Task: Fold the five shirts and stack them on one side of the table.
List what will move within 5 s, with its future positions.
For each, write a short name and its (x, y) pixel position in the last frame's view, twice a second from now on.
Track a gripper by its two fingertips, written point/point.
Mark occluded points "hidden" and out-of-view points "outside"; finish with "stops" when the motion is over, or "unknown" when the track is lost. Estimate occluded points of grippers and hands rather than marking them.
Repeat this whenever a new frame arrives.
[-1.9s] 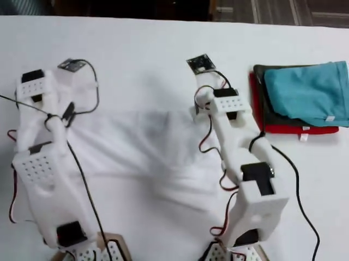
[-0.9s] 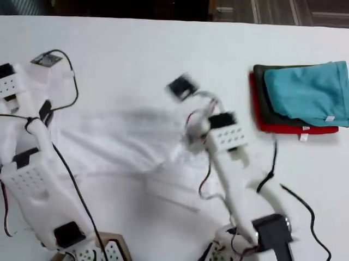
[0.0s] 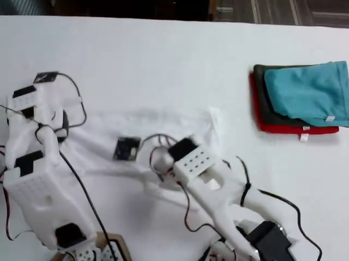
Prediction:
right gripper: (162, 179)/(167, 167) (160, 163)/(169, 153) (162, 165)/(170, 155) (164, 168)/(171, 158) (163, 176)/(170, 165) (159, 191)/(165, 179) (162, 205)/(167, 194) (166, 207)/(170, 200) (168, 203)/(171, 199) (167, 198)/(170, 195) (166, 180)/(169, 176)

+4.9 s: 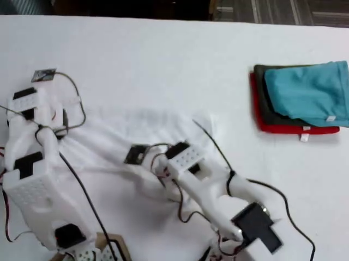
white shirt: (134, 146) (133, 143) (132, 141) stops
right gripper: (165, 186)/(167, 183) (174, 154)/(177, 151) (183, 122)/(186, 119) (183, 115)/(187, 111) (169, 145)/(174, 138) (166, 151)/(172, 143) (167, 137)/(174, 130) (164, 136)/(171, 129) (158, 144)/(165, 136) (155, 141)/(162, 134) (160, 137)/(167, 130)

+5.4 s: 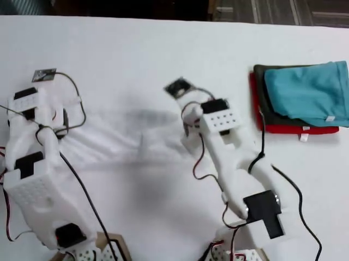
white shirt: (131, 139) (131, 139) (131, 139) (131, 139) (131, 139) (125, 137) (106, 137) (103, 136) (121, 135) (128, 133) (130, 132)
left gripper: (57, 138)/(61, 139) (57, 138)/(61, 139) (50, 138)/(60, 139) (46, 143)/(63, 141) (44, 142)/(64, 141) (51, 136)/(56, 137) (51, 133)/(55, 134) (77, 128)/(81, 129) (134, 119)/(138, 121) (155, 116)/(158, 118) (157, 119)/(165, 123)
right gripper: (187, 135)/(196, 130) (218, 129)/(228, 126) (233, 161)/(243, 158) (244, 191)/(252, 189) (242, 201)/(251, 198) (242, 205)/(250, 203) stops

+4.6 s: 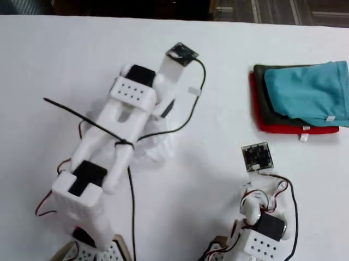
left gripper: (159, 115)/(162, 117) (157, 120)/(166, 125) (42, 95)/(52, 93) outside outside outside outside outside outside outside outside
right gripper: (242, 205)/(250, 203) (242, 205)/(250, 203) (242, 205)/(250, 203) (228, 183)/(237, 180) (204, 152)/(214, 147) (148, 132)/(158, 123) (146, 136)/(156, 128) (146, 130)/(156, 122) (154, 111)/(159, 108) (161, 90)/(166, 88) (150, 104)/(159, 99)

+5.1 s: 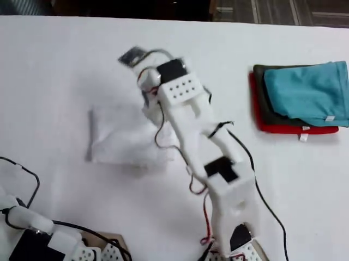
white shirt: (133, 134) (133, 134) (133, 134) (133, 134) (133, 134) (134, 134) (154, 121) (210, 79) (262, 73) (296, 72) (300, 75)
right gripper: (148, 107)/(157, 102) (159, 146)/(168, 139) (163, 135)/(176, 130) (152, 129)/(167, 126) (143, 121)/(160, 121) (145, 118)/(155, 117) (166, 104)/(171, 103) (209, 71)/(213, 69) (265, 67)/(269, 66) (306, 66)/(310, 64) (319, 70)/(324, 68)

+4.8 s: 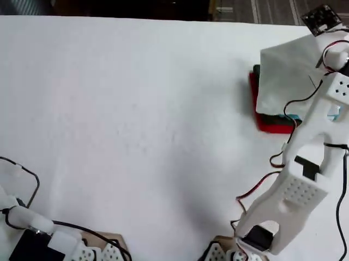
white shirt: (299, 75) (301, 76) (302, 78) (302, 80) (304, 82) (303, 81) (303, 84) (305, 88) (308, 91) stops
right gripper: (317, 67)/(322, 66) (322, 74)/(327, 72) (329, 74)/(337, 74) (333, 75)/(344, 78) (341, 91)/(348, 92) (332, 76)/(344, 78) (293, 78)/(308, 79) (291, 70)/(304, 72) (288, 63)/(300, 64) (319, 77)/(331, 80) (324, 90)/(335, 93)

